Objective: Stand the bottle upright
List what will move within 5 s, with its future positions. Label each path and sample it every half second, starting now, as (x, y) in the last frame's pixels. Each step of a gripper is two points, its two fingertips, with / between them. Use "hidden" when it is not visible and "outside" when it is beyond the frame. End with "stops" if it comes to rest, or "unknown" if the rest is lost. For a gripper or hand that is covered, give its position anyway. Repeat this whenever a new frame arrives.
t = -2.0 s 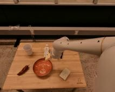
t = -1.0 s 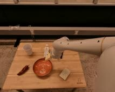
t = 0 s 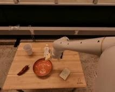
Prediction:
clear plastic bottle with white cap: (47, 51) (47, 51) (47, 51) (47, 51) (47, 51) (48, 51) (50, 49) (50, 47) (49, 50) (50, 53) (50, 54)
robot's right gripper: (46, 61)/(58, 61) (46, 58)/(58, 58) (42, 53)/(53, 52) (41, 52)/(51, 50) (43, 52)/(50, 50) (47, 49)/(48, 49) (49, 46)/(49, 46) (49, 44)/(50, 44) (46, 49)/(48, 48) (44, 53)/(51, 49) (44, 54)/(53, 50)

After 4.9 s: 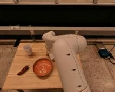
clear plastic bottle with white cap: (50, 54) (50, 53) hidden hidden hidden hidden hidden (56, 59) (56, 61) (56, 61) (56, 60)
robot's right gripper: (44, 54)/(53, 50) (44, 54)/(53, 50) (44, 55)/(52, 50) (44, 56)/(51, 50) (46, 55)/(50, 52) (48, 53)/(49, 53) (53, 54)/(53, 53) (54, 57)/(55, 56) (51, 62)/(56, 58) (49, 61)/(57, 55) (49, 60)/(56, 54)

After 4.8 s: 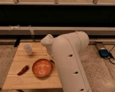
clear plastic bottle with white cap: (56, 60) hidden hidden (57, 58) (57, 57) (58, 57) (59, 56) hidden (53, 51) (50, 50) (49, 48)
robot's right gripper: (49, 60)/(57, 54) (49, 60)/(56, 53) (49, 60)/(55, 53) (51, 60)/(56, 53) (52, 60)/(56, 53) (53, 58)/(55, 55) (56, 55)/(56, 54) (54, 50)/(54, 50) (50, 47)/(50, 47) (47, 47)/(48, 46) (47, 45)/(48, 45)

